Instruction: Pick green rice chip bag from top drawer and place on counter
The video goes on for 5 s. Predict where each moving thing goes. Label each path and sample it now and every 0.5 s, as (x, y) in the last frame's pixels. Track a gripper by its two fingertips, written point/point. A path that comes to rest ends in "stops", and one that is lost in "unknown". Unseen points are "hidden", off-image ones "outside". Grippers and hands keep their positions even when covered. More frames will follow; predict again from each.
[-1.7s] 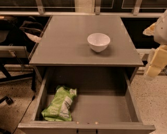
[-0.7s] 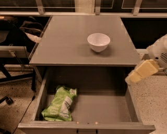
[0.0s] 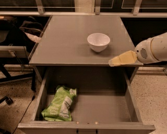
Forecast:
robot gripper: (110, 64)/(111, 62) (108, 67)/(108, 65) (98, 75)/(99, 74) (86, 87)/(87, 86) (81, 91)/(83, 90) (70, 95)/(72, 95) (56, 99)/(61, 100) (46, 103)/(54, 103) (44, 103)/(53, 104) (46, 103)/(55, 104) (48, 105)/(57, 104)

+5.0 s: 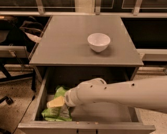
green rice chip bag: (60, 105) (58, 105) (58, 105) (55, 104) (48, 101) (49, 96) (50, 92) (51, 83) (54, 68) (58, 55) (61, 50)
robot gripper: (48, 105)/(57, 104) (52, 104)/(56, 103) (53, 103)/(55, 103) (51, 101)/(53, 101) (45, 97)/(46, 97) (46, 92)/(47, 92) (47, 88)/(48, 87) (48, 79)/(49, 79) (51, 64)/(52, 64) (54, 52)/(55, 51) (58, 47)/(59, 46)

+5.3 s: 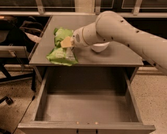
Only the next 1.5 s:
robot gripper: (60, 45)/(61, 44) (59, 44)/(60, 43) (58, 43)/(59, 42) (57, 42)/(58, 42)

